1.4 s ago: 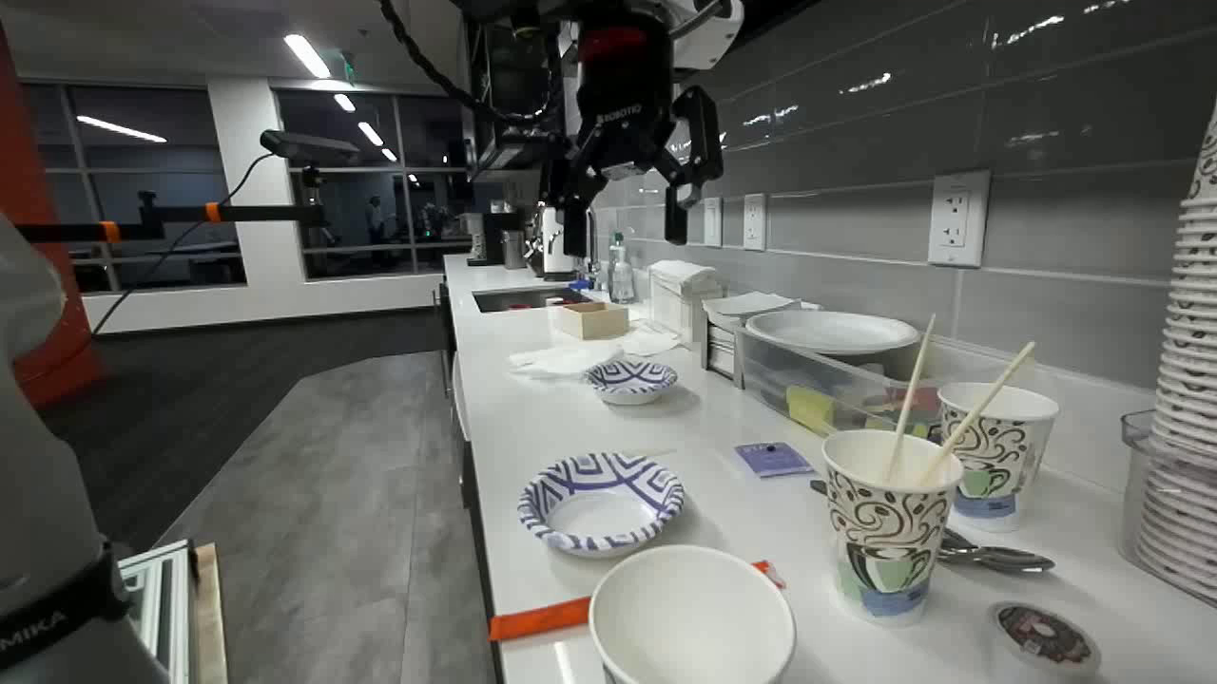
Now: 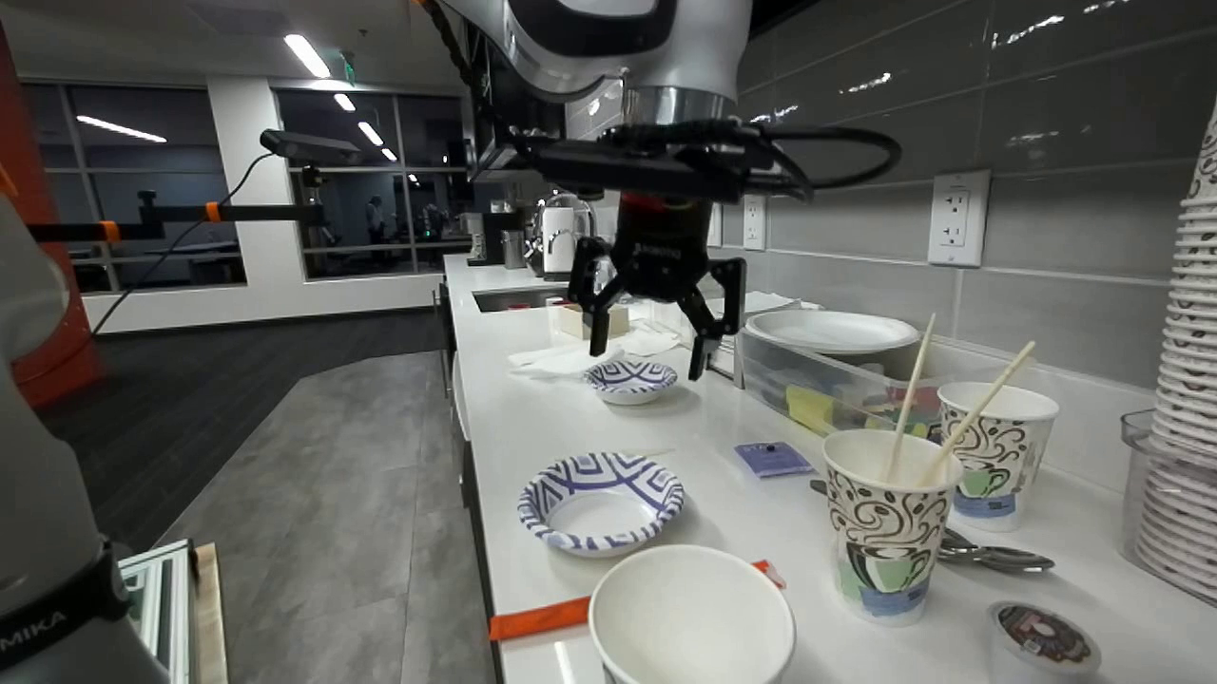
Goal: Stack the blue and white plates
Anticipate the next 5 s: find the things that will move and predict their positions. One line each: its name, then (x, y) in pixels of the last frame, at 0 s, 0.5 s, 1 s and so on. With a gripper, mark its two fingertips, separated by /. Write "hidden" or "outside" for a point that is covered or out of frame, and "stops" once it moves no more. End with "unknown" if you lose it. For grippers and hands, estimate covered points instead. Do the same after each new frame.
blue and white paper plate: (601, 503) (600, 503) (598, 503) (597, 503) (601, 498) (563, 420) (545, 334) (547, 304) (586, 330) (618, 355) (638, 374)
gripper: (691, 378)/(601, 357) (710, 460)/(619, 439) (703, 512)/(626, 493) (675, 530)/(650, 524) (666, 522)/(660, 520) (615, 435)/(609, 433) (555, 330)/(552, 327) (581, 332)/(579, 330) (618, 346)/(615, 343) (638, 379)/(636, 377) (657, 390)/(651, 383)

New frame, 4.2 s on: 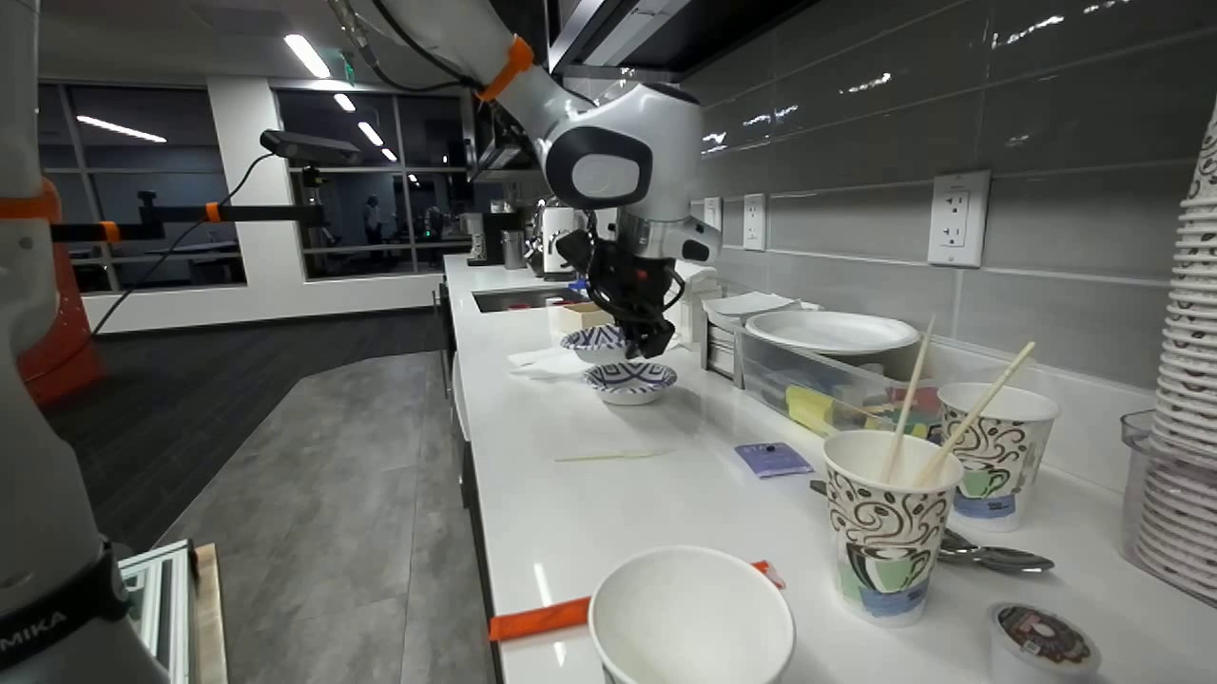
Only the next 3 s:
blue and white paper plate: (607, 344) (626, 363) (642, 377) (648, 380) stops
gripper: (632, 361)/(630, 359) (647, 385)/(645, 383) (664, 386)/(650, 372) (676, 348)/(639, 326) (674, 321)/(619, 310) (679, 273)/(623, 271) (697, 259)/(642, 260)

